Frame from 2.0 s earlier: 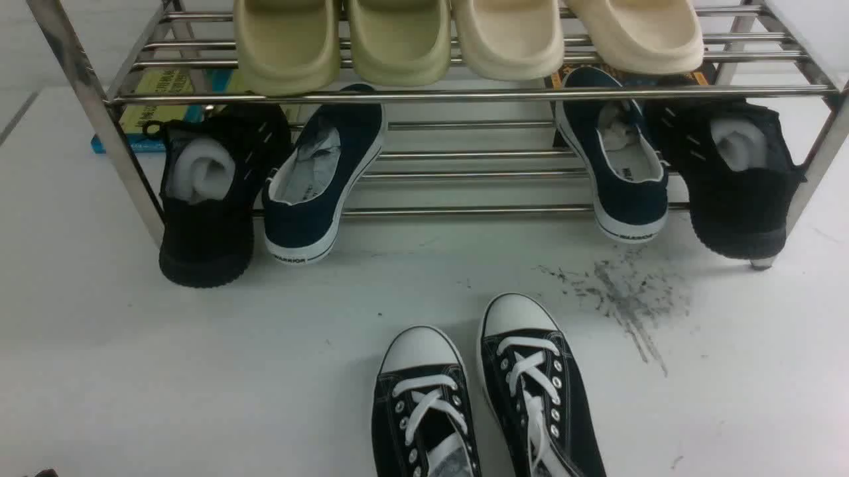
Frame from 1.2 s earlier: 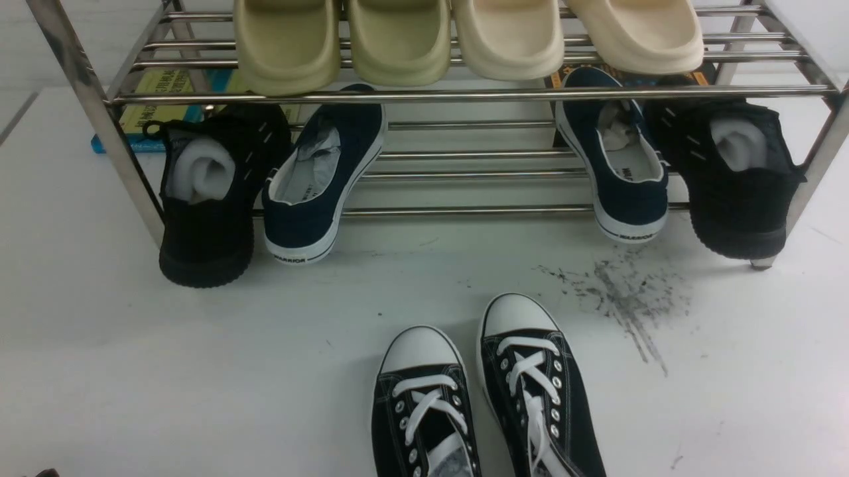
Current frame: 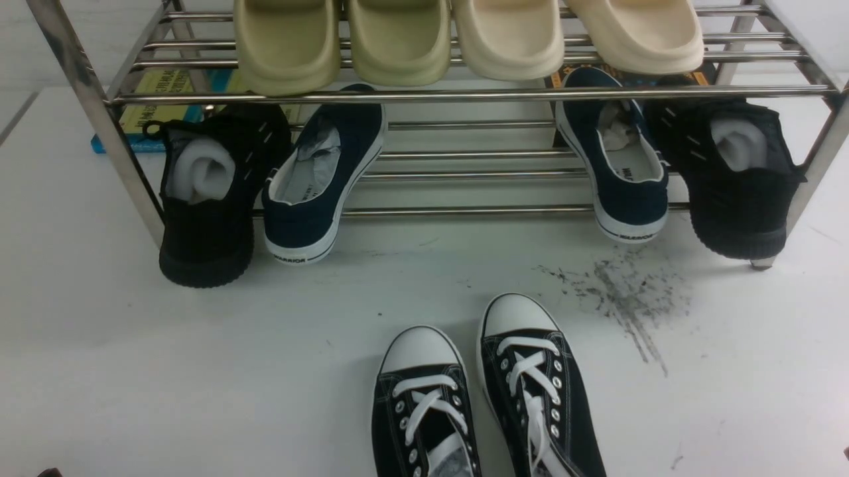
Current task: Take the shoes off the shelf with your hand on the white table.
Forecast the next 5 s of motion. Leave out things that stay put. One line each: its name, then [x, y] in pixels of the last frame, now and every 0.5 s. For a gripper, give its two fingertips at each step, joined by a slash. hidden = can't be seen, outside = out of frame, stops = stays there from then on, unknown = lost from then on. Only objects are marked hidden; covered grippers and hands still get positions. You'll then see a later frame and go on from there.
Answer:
navy slip-on shoe: [613, 156] [613, 156] [613, 156] [613, 156] [613, 156] [614, 157] [628, 172] [681, 233] [744, 312] [769, 347] [769, 347]
robot's left gripper: outside outside outside outside outside outside/[106, 469] [104, 476]/[111, 456] [96, 421]/[96, 421] [230, 240]/[249, 237] [313, 189]/[353, 195] [324, 192]/[358, 203]
robot's right gripper: [847, 451]/outside outside [823, 348]/[825, 348] [665, 233]/[676, 229] [599, 168]/[642, 157] [588, 178]/[628, 168] [626, 171]/[632, 170] [662, 221]/[668, 219] [769, 326]/[776, 324] [779, 334]/[786, 333] [779, 333]/[786, 331]

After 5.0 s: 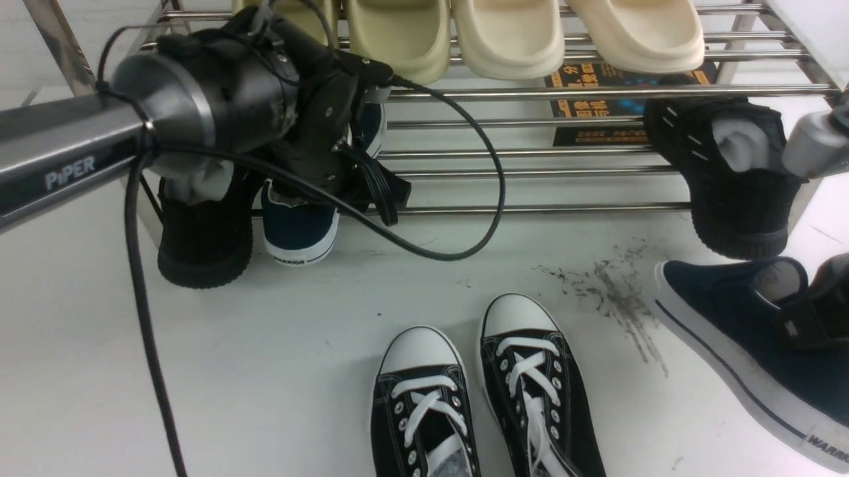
navy slip-on shoe: [769, 347] [769, 347] [764, 341] [778, 364] [793, 388] [804, 387] [811, 347] [830, 293] hidden hidden hidden
navy slip-on shoe: [322, 176] [318, 178] [317, 188] [308, 195] [300, 201] [311, 214] [354, 234] [556, 338] [670, 384] [657, 382] [670, 395]
robot's left gripper: [324, 192]/[358, 203] [325, 186]/[330, 186] [327, 139]/[332, 139] [269, 119]/[275, 118] [274, 137]/[280, 137] [328, 149]/[334, 148] [351, 153]/[357, 152] [611, 306]/[618, 307] [763, 368]/[770, 368] [679, 352]/[685, 352] [718, 393]/[728, 393]
robot's right gripper: [779, 333]/[786, 331] [778, 331]/[785, 330] [773, 323]/[780, 321] [781, 334]/[788, 332] outside [808, 399]/[814, 395] outside outside outside outside outside

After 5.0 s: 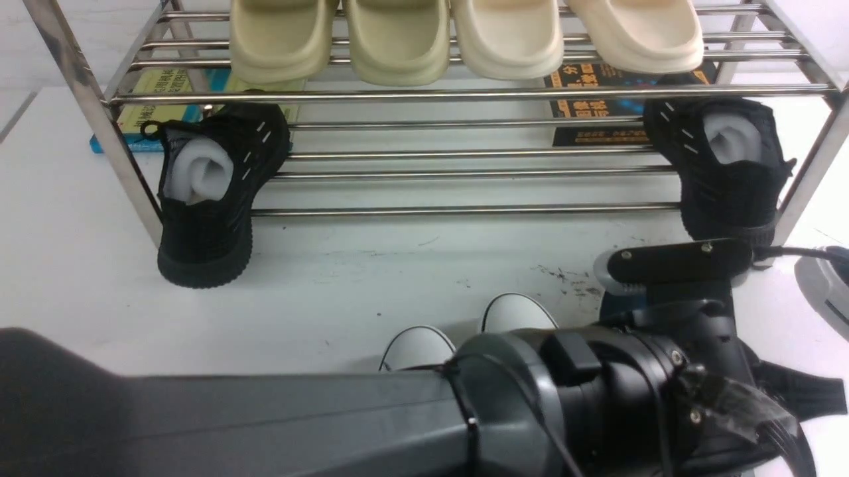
navy slip-on shoe: hidden hidden [812, 387] [809, 406] [809, 423] [808, 419] [808, 419] [784, 411] [724, 392] stops
navy slip-on shoe: [670, 395] [674, 395] [674, 395] [674, 395] [674, 395] [674, 395] [674, 395] [660, 392] [626, 386] stops
black sneaker with white laces: [537, 391] [537, 391] [537, 391] [537, 391] [537, 391] [537, 391] [537, 391] [530, 392] [511, 394] stops
robot's left gripper: [718, 393]/[728, 393] [685, 395]/[750, 397] [540, 295]/[554, 299] [394, 248]/[394, 248] [326, 214]/[326, 214] [327, 215]/[328, 215] [327, 215]/[328, 215] [334, 219]/[336, 219] [345, 225]/[348, 225] stops
robot's right gripper: outside outside outside outside outside outside outside outside [760, 377]/[762, 377] [813, 325]/[816, 325] outside

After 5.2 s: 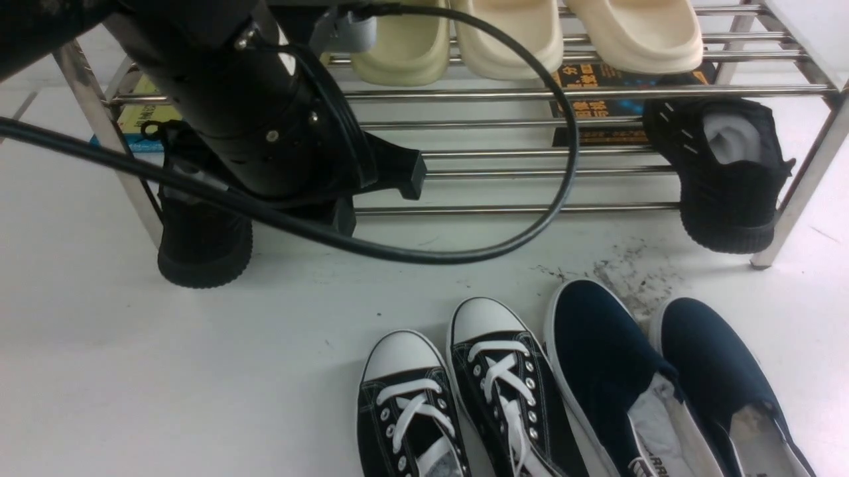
robot's left gripper: [346, 226]/[351, 226] [345, 226]/[352, 226] [328, 217]/[336, 218] [321, 213]/[331, 215] [313, 203]/[323, 204] [116, 105]/[129, 105] [27, 407]/[37, 407] [129, 435]/[139, 436] [120, 467]/[132, 467] outside outside/[27, 472]

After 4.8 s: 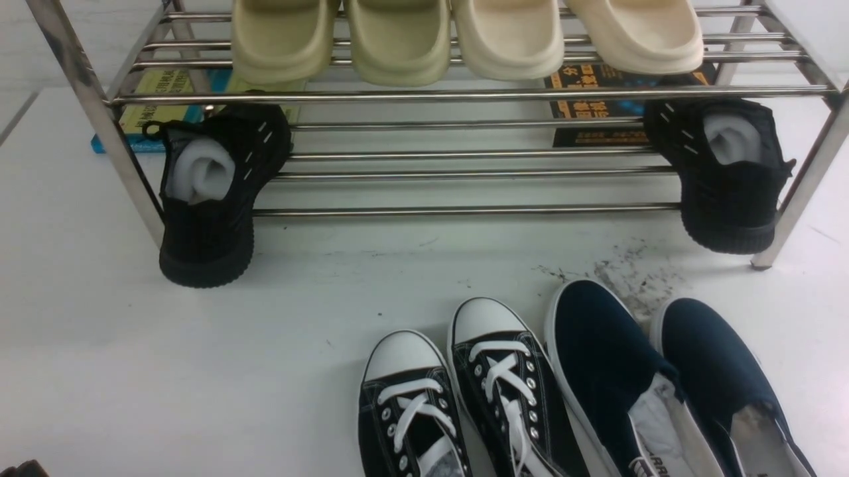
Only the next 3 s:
robot's left gripper: [19, 475]/[36, 470] outside/[31, 474] outside/[32, 476] outside/[25, 476] outside stops

